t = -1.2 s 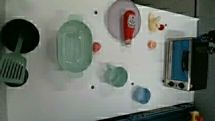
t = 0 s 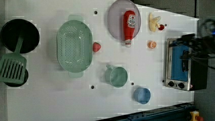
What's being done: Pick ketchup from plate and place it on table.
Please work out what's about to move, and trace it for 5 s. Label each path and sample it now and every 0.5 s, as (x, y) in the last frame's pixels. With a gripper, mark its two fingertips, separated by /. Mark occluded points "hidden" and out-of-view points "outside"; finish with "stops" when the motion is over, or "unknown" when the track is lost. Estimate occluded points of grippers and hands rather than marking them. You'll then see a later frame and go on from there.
red ketchup bottle: (129, 27) (129, 27) (129, 27) (129, 27) (129, 27) (129, 26) (148, 26) (169, 25) (182, 43) (172, 57) (156, 65)
black robot gripper: (169, 45)/(180, 57) (149, 42)/(160, 49) (133, 35)/(145, 37) (127, 28)/(139, 30) (123, 26)/(135, 27) (123, 25)/(132, 26) (141, 23)/(151, 24) (162, 21)/(172, 22) (175, 39)/(185, 39) (165, 53)/(174, 53) (150, 62)/(159, 62)

